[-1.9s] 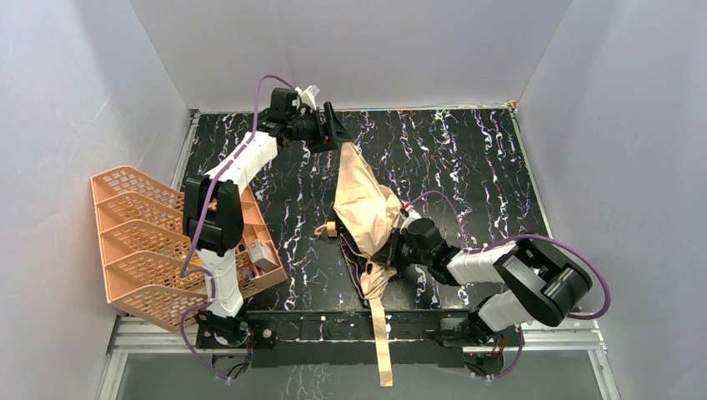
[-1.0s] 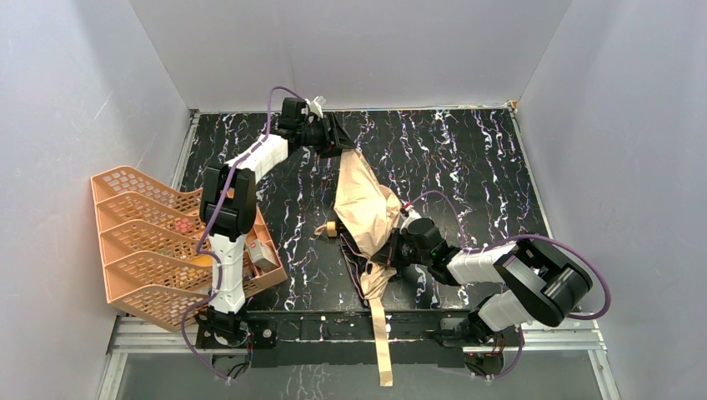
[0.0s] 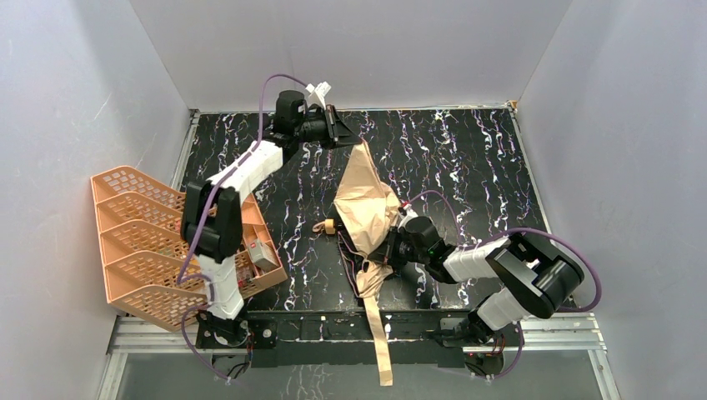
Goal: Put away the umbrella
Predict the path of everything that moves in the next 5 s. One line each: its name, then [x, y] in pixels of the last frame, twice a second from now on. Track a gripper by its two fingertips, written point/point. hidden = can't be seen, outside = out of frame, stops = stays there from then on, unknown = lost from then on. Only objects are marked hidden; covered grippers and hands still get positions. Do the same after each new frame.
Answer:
beige folding umbrella: [366, 225] [368, 233] [372, 238] [373, 242] [373, 245] stops
robot's left gripper: [362, 141]/[363, 141] [375, 210]/[376, 210] [370, 263]/[371, 263] [373, 277]/[375, 278] [374, 282]/[379, 283] [375, 285]/[376, 285] [361, 256]/[372, 259] [353, 188]/[379, 191] [377, 193]/[398, 199] [386, 201]/[387, 201] [363, 171]/[376, 170]
robot's right gripper: [369, 257]/[369, 257] [369, 256]/[369, 256] [375, 258]/[375, 258] [390, 251]/[390, 251] [373, 246]/[373, 246] [368, 255]/[368, 255] [375, 261]/[375, 261] stops

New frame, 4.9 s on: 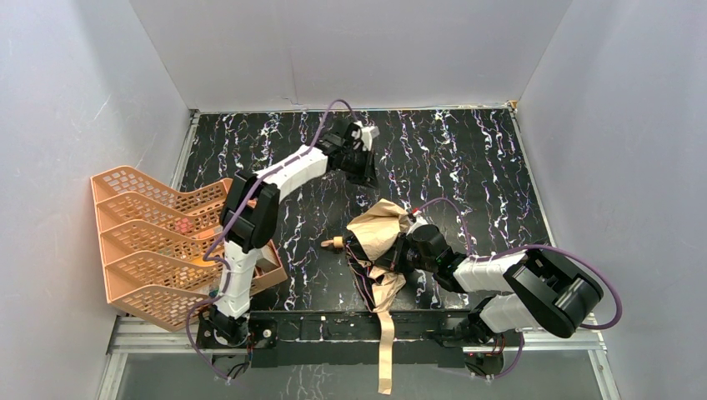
beige folding umbrella: [374, 249] [374, 249] [374, 249] [373, 246] [370, 240] stops
robot's left gripper: [378, 187]/[379, 187] [368, 176]/[385, 175] [387, 204]/[396, 205] [388, 193]/[389, 194] [373, 175]/[374, 175] [358, 168]/[359, 168] [343, 162]/[345, 161] [330, 169]/[359, 165] [322, 199]/[346, 188] [351, 199]/[368, 191] [377, 179]/[389, 175]

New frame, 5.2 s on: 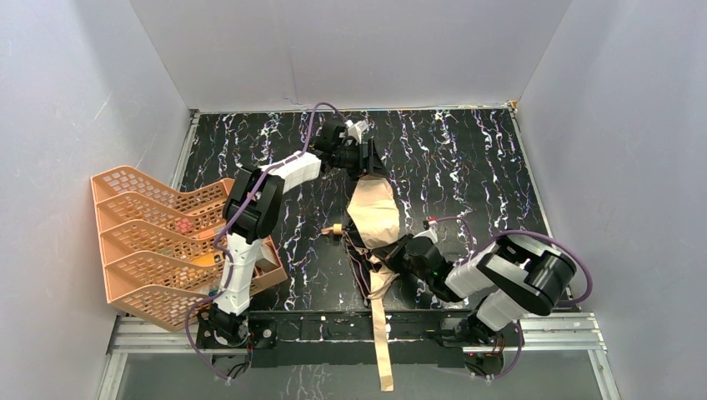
beige folding umbrella: [371, 233] [370, 231] [370, 229] [370, 227] [369, 238] [369, 248] [370, 252] stops
robot's left gripper: [377, 179]/[389, 175] [367, 180]/[377, 176] [376, 165]/[382, 163] [380, 160]/[381, 160] [376, 182]/[377, 182] [373, 241]/[374, 241] [368, 265]/[372, 266] [365, 270]/[372, 272] stops
robot's right gripper: [374, 249]/[374, 249] [372, 247]/[372, 247] [371, 247]/[371, 247] [370, 247]/[370, 247] [368, 247]/[368, 247] [366, 247]/[366, 247] [366, 248]/[366, 248] [383, 251]/[383, 251] [388, 230]/[388, 230] [365, 226]/[365, 226] [370, 252]/[370, 252]

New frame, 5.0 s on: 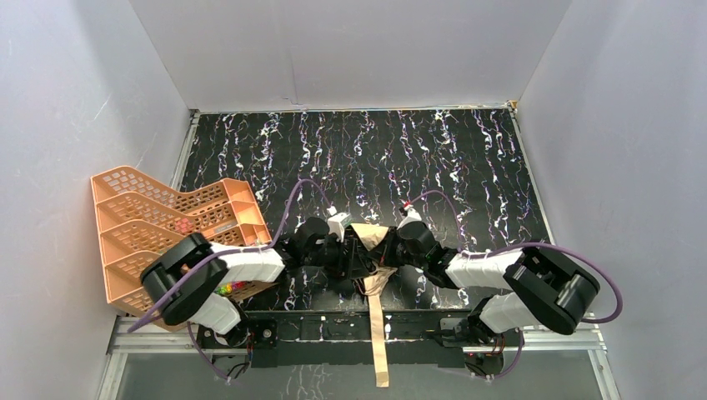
beige folding umbrella: [368, 256] [367, 256] [368, 256] [369, 256] [370, 257] [372, 259] [373, 253] [370, 244] [370, 239] stops
robot's left gripper: [356, 269]/[369, 273] [332, 220]/[354, 225] [352, 205]/[368, 220] [363, 228]/[374, 244] [362, 247]/[371, 265] [364, 252]/[368, 260] [361, 239]/[366, 247] [359, 226]/[362, 235] [361, 220]/[365, 230] stops
robot's right gripper: [369, 253]/[369, 253] [369, 256]/[369, 256] [372, 261]/[372, 261] [375, 262]/[375, 262] [375, 263]/[375, 263] [380, 265]/[380, 265] [407, 232]/[417, 233] [409, 202]/[427, 200] [391, 203]/[405, 190] [375, 205]/[383, 185] [376, 218]/[380, 199]

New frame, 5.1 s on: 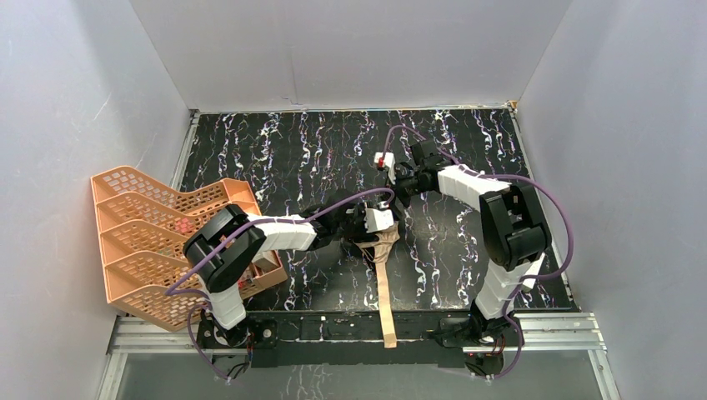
beige folding umbrella: [370, 234] [370, 233] [369, 232] [369, 229] [361, 218] [360, 219] [359, 221] [359, 223] stops
robot's left gripper: [363, 215]/[366, 225] [362, 213]/[364, 223] [358, 211]/[361, 222] [339, 189]/[354, 211] [301, 183]/[326, 200] [329, 177]/[345, 198] [344, 193]/[354, 215] [352, 196]/[360, 218] [357, 195]/[364, 216] [358, 196]/[364, 217] [357, 207]/[362, 226]
robot's right gripper: [376, 218]/[380, 198] [375, 223]/[379, 205] [373, 224]/[376, 212] [375, 224]/[379, 211] [372, 213]/[376, 198] [374, 216]/[376, 203] [374, 220]/[375, 208] stops

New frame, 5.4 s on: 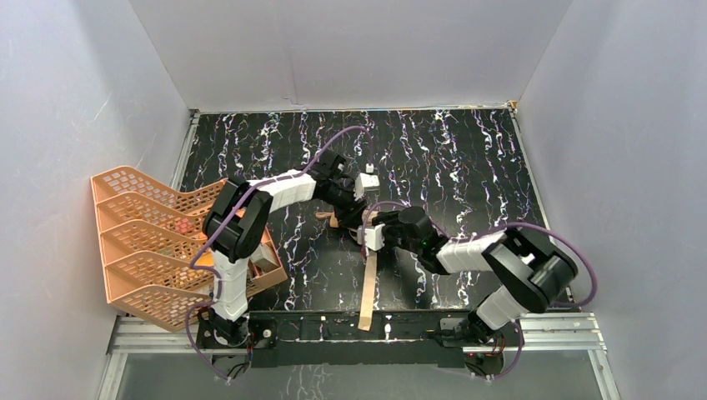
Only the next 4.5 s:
beige folding umbrella: [360, 228] [364, 226] [367, 224] [367, 223] [367, 221] [367, 220] [366, 219] [367, 214] [366, 206] [366, 206]
robot's left gripper: [359, 217]/[362, 227] [356, 211]/[359, 223] [358, 210]/[360, 223] [358, 209]/[360, 222] [358, 208]/[359, 221] [357, 205]/[359, 218] [354, 205]/[357, 220] [340, 202]/[350, 220] [320, 183]/[333, 198] [354, 171]/[361, 187]
robot's right gripper: [376, 227]/[377, 214] [388, 219]/[396, 206] [390, 188]/[402, 175] [374, 212]/[384, 197] [369, 219]/[376, 203] [372, 225]/[377, 212] [372, 224]/[376, 215] [373, 217]/[378, 205] [376, 206]/[382, 193] [379, 209]/[384, 196]

